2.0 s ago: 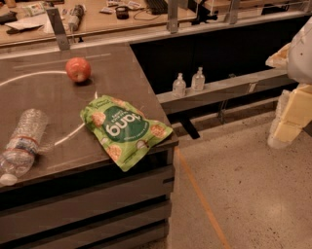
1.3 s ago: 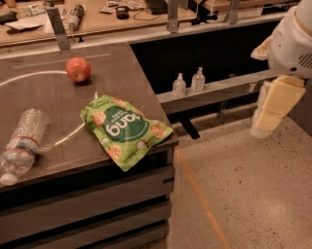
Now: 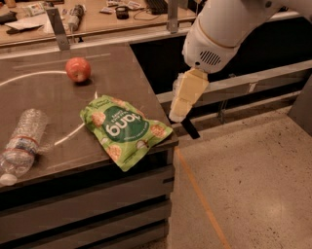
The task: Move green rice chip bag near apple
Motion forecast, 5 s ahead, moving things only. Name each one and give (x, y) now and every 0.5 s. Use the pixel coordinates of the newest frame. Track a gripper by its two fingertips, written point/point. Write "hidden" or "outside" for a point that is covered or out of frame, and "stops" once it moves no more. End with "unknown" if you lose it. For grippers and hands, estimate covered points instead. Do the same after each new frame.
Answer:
green rice chip bag: (123, 129) (123, 129) (123, 129) (123, 129) (122, 129) (121, 129) (120, 127) (120, 127) (137, 122) (161, 115) (179, 107)
robot gripper with yellow fingers: (175, 119)/(184, 52) (158, 131)/(168, 66) (143, 146)/(153, 81) (135, 156)/(144, 94) (129, 158)/(138, 106) (127, 155)/(134, 117) (126, 148)/(131, 128) (126, 147)/(131, 129) (142, 137)/(146, 120) (163, 122)/(167, 107) (179, 108)/(183, 97)

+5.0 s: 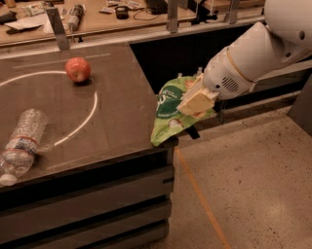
green rice chip bag: (179, 107) (172, 107) (161, 107) (141, 108) (121, 111) (119, 109) (123, 105) (124, 98) (123, 92) (123, 88) (123, 84)
robot gripper with yellow fingers: (179, 108)/(183, 97) (170, 104)/(172, 95) (159, 95)/(160, 89) (140, 93)/(142, 87) (118, 100)/(120, 93) (119, 100)/(122, 92) (124, 96)/(127, 88) (125, 89)/(127, 81) (124, 84)/(127, 77) (124, 80)/(127, 73) (126, 75)/(128, 68)

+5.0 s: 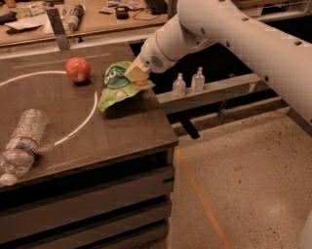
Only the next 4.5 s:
green rice chip bag: (123, 84) (123, 78) (119, 77) (114, 77) (108, 77) (107, 81) (107, 85) stops
robot gripper with yellow fingers: (126, 75)/(128, 68) (125, 71)/(128, 64) (121, 69)/(124, 62) (115, 68)/(118, 62) (109, 68)/(112, 62) (106, 74)/(109, 62) (102, 79)/(107, 61) (104, 90)/(119, 45) (113, 88)/(125, 41) (118, 87)/(130, 39)

